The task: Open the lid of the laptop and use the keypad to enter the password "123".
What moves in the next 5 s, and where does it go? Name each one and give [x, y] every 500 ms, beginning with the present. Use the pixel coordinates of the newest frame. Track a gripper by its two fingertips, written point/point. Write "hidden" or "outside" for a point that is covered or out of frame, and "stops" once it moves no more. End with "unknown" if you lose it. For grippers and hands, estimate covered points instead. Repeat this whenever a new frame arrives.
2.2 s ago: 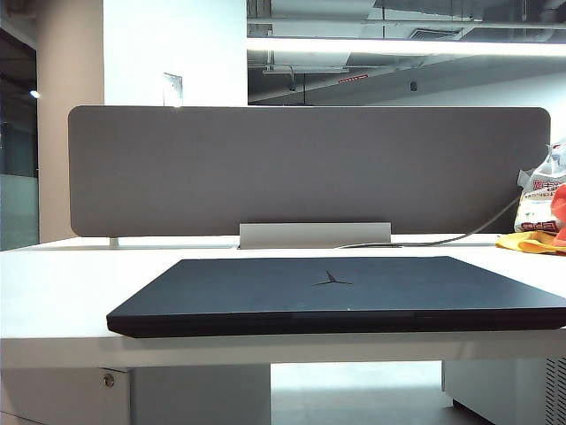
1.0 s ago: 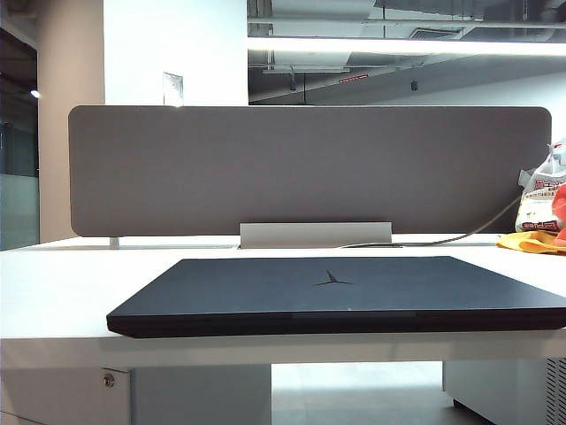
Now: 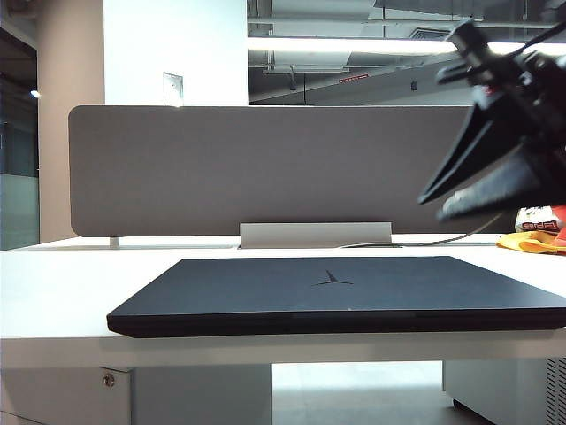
black laptop: [333, 297] [333, 297] [333, 297] [333, 297] [333, 297] [333, 297] [332, 296] [330, 290] [323, 267] [320, 235] [321, 213]
robot's left gripper: outside [84, 12]/[84, 12] [99, 19]/[99, 19] [89, 32]/[89, 32] [84, 38]/[84, 38] outside outside outside outside outside outside
robot's right gripper: [424, 200]/[438, 213] [397, 198]/[441, 252] [318, 270]/[360, 328] [313, 285]/[347, 340] [333, 294]/[351, 323] [335, 295]/[352, 324] [338, 300]/[348, 316] [309, 255]/[310, 256] [304, 216]/[304, 216] [306, 138]/[306, 139] [351, 132]/[351, 132]

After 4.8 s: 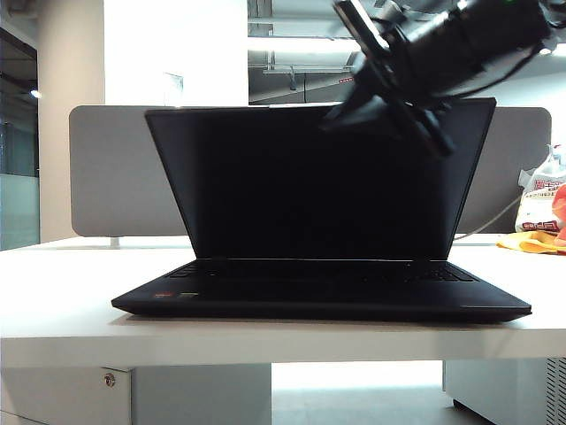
robot's left gripper: outside outside outside outside outside [64, 2]/[64, 2] stops
robot's right gripper: [333, 127]/[333, 127] [348, 127]/[348, 127] [343, 160]/[343, 160] [364, 165]/[364, 165] [364, 152]/[364, 152] [370, 137]/[370, 137] [354, 135]/[354, 135] [365, 128]/[365, 128] [376, 114]/[376, 114] [381, 110]/[381, 110] [381, 110]/[381, 110]

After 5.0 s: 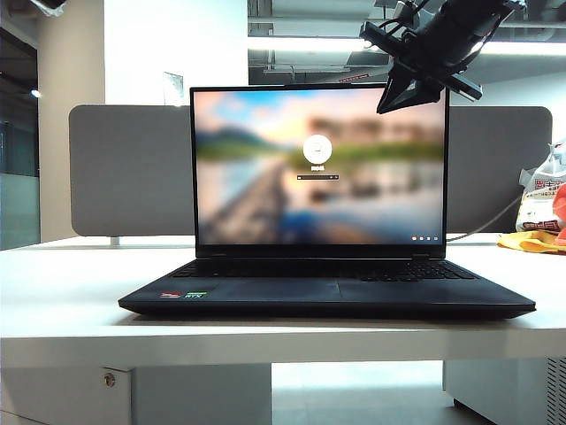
robot's left gripper: [62, 4]/[62, 4] [60, 4]/[60, 4] [60, 5]/[60, 5] [59, 7]/[59, 7] outside outside stops
robot's right gripper: [381, 110]/[381, 110] [383, 108]/[383, 108] [380, 107]/[380, 107] [375, 139]/[375, 139] [415, 236]/[415, 236] [423, 263]/[423, 263] [411, 271]/[411, 271] [426, 257]/[426, 257] [434, 246]/[434, 246] [446, 260]/[446, 260] [439, 272]/[439, 272]

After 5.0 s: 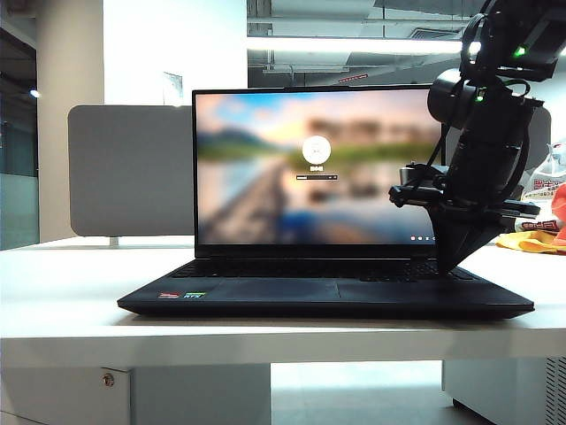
robot's right gripper: [440, 271]/[440, 271] [431, 145]/[431, 145] [488, 136]/[488, 136] [509, 127]/[509, 127] [509, 127]/[509, 127] [512, 128]/[512, 128] [512, 128]/[512, 128] [512, 128]/[512, 128] [512, 128]/[512, 128] outside outside

